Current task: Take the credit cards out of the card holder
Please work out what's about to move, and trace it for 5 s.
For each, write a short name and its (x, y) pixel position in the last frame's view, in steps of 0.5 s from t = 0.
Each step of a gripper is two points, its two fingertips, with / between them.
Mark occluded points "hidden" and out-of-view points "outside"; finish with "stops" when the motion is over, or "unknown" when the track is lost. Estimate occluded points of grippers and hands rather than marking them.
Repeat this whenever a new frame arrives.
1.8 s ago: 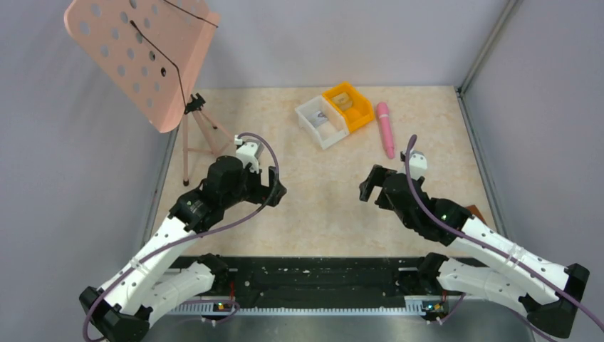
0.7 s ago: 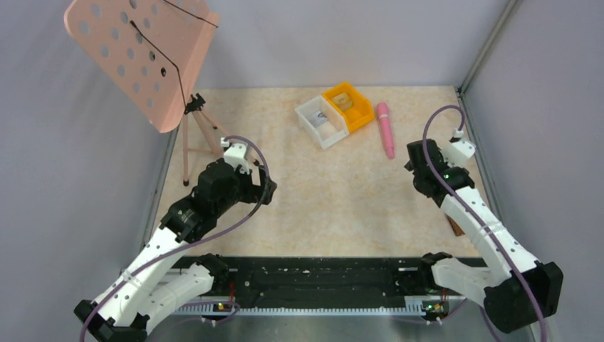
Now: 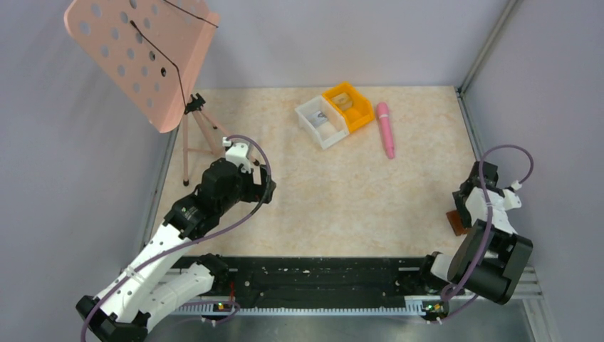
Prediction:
brown leather card holder: (459, 221) (462, 215) (462, 213) (463, 211) (452, 187) (415, 188) (373, 196) (369, 206) (367, 210) (359, 207) (357, 206)
left gripper: (276, 184)/(264, 165) (273, 183)/(262, 165) (272, 182)/(260, 164) (271, 182)/(259, 162) (270, 181)/(258, 161) (270, 181)/(258, 161) (268, 182)/(256, 164) (280, 190)/(266, 168) (300, 199)/(288, 172) (323, 203)/(313, 172) (338, 201)/(330, 171)
right gripper: (455, 197)/(464, 223) (458, 194)/(467, 219) (461, 188)/(471, 212) (461, 188)/(470, 210) (447, 178)/(460, 193) (414, 180)/(426, 193) (372, 189)/(382, 198) (371, 196)/(381, 203) (372, 205)/(381, 211) (365, 210)/(373, 215) (366, 210)/(375, 217)

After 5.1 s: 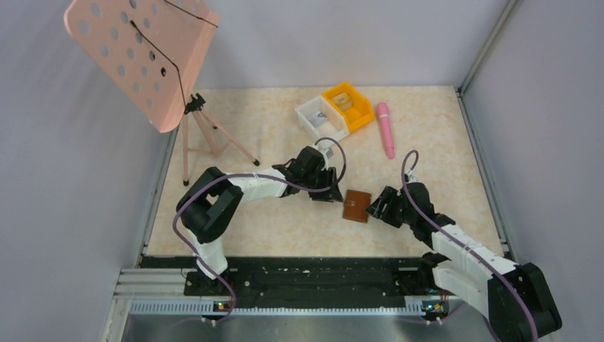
brown leather card holder: (357, 206) (356, 206) (355, 207) (354, 209) (355, 211) (354, 213) (351, 214) (352, 215) (354, 214) (355, 219) (355, 220)
left gripper: (343, 200)/(335, 171) (342, 207)/(335, 180) (342, 216)/(337, 191) (342, 215)/(337, 193) (342, 211)/(338, 195) (341, 211)/(337, 197) (339, 214)/(335, 200) (344, 214)/(341, 197) (352, 217)/(352, 200) (350, 219)/(353, 205) (349, 220)/(352, 206)
right gripper: (368, 210)/(377, 217) (360, 205)/(370, 214) (359, 200)/(370, 210) (363, 200)/(374, 209) (358, 202)/(369, 211) (356, 205)/(367, 213) (358, 210)/(366, 216) (359, 211)/(366, 218) (363, 211)/(368, 218) (363, 215)/(368, 221) (363, 217)/(368, 222)

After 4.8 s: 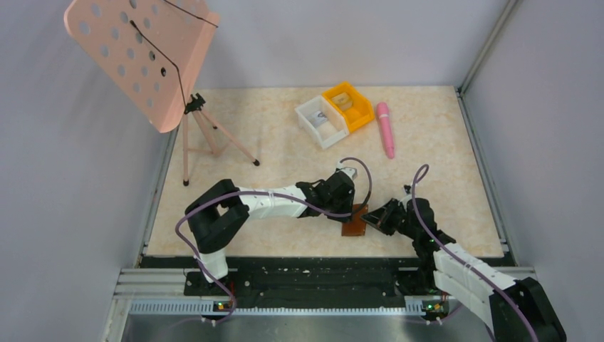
brown leather card holder: (355, 220) (355, 220) (354, 220) (351, 222) (347, 224) (342, 226) (337, 230) (333, 232) (330, 232) (332, 232) (338, 230)
left gripper: (350, 220)/(353, 206) (347, 219)/(350, 205) (343, 219)/(347, 206) (338, 221)/(340, 211) (332, 224)/(333, 216) (327, 226)/(327, 220) (320, 230)/(319, 226) (314, 233)/(313, 229) (310, 233)/(309, 230) stops
right gripper: (363, 216)/(368, 222) (363, 217)/(368, 222) (363, 217)/(368, 222) (360, 214)/(367, 220) (358, 212)/(366, 218) (342, 224)/(350, 233) (329, 230)/(333, 242) (318, 232)/(320, 244) (308, 232)/(310, 242) (318, 231)/(321, 242) (344, 226)/(346, 238)

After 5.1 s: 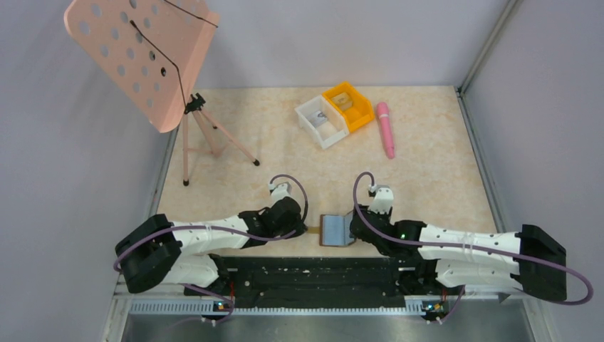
left gripper: (308, 231)/(308, 228) (303, 230)/(303, 226) (305, 229)/(305, 225) (310, 226)/(309, 223) (311, 224)/(310, 221) (313, 221)/(312, 219) (318, 217)/(317, 214) (316, 217)/(315, 214) (314, 217)/(313, 214) stops
right gripper: (351, 225)/(354, 237) (354, 222)/(357, 235) (355, 218)/(358, 229) (346, 207)/(351, 219) (330, 205)/(337, 216) (319, 217)/(329, 224) (321, 217)/(329, 224) (327, 217)/(336, 225) (327, 224)/(335, 229) stops

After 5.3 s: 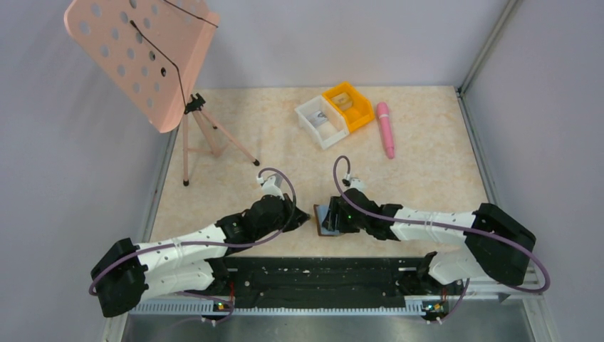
left gripper: (311, 218)/(310, 215) (307, 220)/(306, 217) (303, 221)/(302, 218) (301, 222)/(300, 218) (305, 220)/(304, 217) (312, 216)/(309, 212) (317, 217)/(313, 211) (321, 219)/(317, 212) (324, 220)/(320, 213) stops
right gripper: (323, 224)/(332, 231) (334, 221)/(341, 228) (345, 217)/(350, 226) (349, 216)/(353, 226) (341, 212)/(348, 221) (331, 216)/(340, 223) (326, 222)/(334, 227) (329, 220)/(337, 225) (335, 217)/(343, 223) (342, 219)/(348, 225) (345, 219)/(352, 226)

